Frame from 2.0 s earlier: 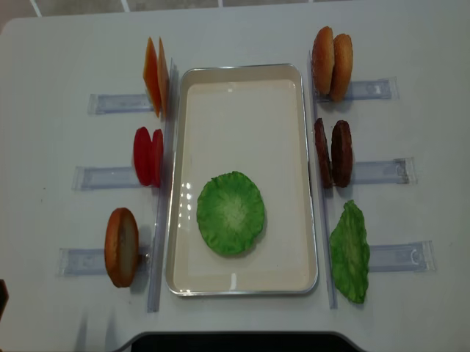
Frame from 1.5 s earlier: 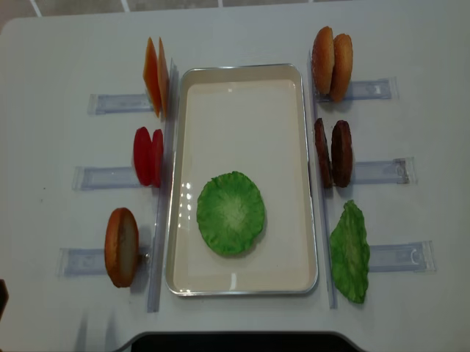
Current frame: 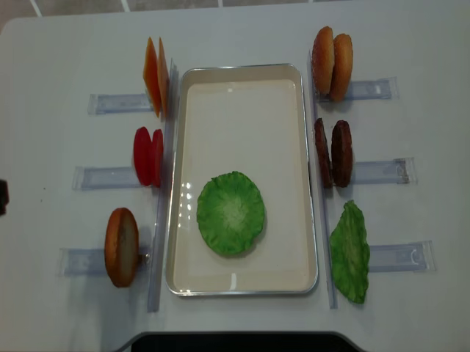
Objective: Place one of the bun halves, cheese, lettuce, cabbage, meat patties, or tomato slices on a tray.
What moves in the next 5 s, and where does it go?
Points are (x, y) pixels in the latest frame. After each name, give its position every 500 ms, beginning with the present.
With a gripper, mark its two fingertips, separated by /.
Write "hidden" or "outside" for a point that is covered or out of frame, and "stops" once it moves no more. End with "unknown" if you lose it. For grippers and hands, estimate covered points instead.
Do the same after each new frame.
red tomato slice: (157, 158) (157, 158) (157, 158) (157, 158) (157, 158) (157, 158) (157, 158) (157, 158) (157, 156) (158, 149) (159, 142)
black robot gripper: outside (36, 132)/(66, 129) (55, 134)/(87, 132) (111, 141)/(143, 142) (137, 142)/(169, 145) (145, 149)/(176, 152) (147, 155)/(180, 159) (151, 158)/(172, 161) (157, 158)/(162, 159) (156, 148)/(161, 150) (155, 139)/(160, 141)

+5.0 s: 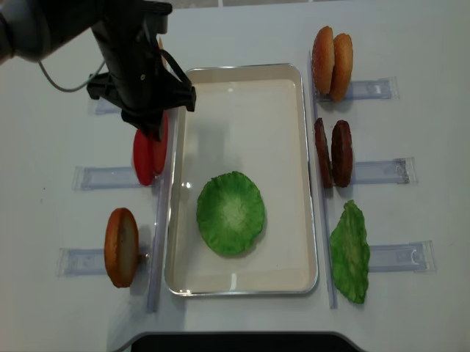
red tomato slice: (159, 142) (156, 149) (212, 169) (240, 179) (233, 179) (232, 190) (230, 201) (230, 204) (231, 205) stops
black robot gripper: (155, 139)/(160, 141) (151, 150)/(156, 149) (206, 169)/(210, 165) (233, 178)/(236, 173) (224, 178)/(228, 173) (223, 189)/(226, 184) (221, 199)/(224, 194) (222, 202)/(225, 197) (222, 203)/(225, 198) (223, 204)/(226, 200) (213, 204)/(223, 198)

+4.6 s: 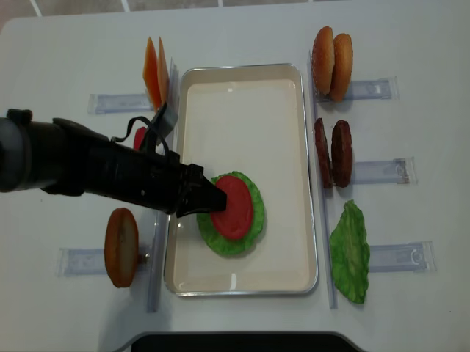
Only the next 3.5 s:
red tomato slice: (232, 207) (229, 209) (227, 212) stops
black robot gripper: (223, 205)/(226, 200) (211, 204)/(222, 198) (198, 204)/(217, 195) (179, 190)/(206, 182) (118, 135)/(149, 134) (48, 120)/(81, 118) (19, 177)/(48, 161) (18, 308)/(29, 258)

